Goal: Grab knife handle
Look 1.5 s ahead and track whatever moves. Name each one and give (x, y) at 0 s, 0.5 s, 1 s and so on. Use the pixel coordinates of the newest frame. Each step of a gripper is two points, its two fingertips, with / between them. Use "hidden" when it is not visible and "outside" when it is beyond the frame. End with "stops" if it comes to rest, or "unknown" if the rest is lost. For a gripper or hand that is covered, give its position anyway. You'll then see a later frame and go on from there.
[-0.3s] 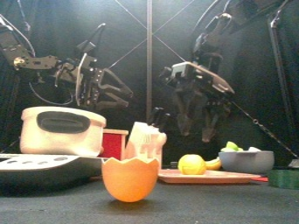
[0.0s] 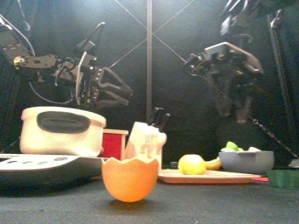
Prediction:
robot's right gripper: (242, 109)/(256, 117) outside outside outside

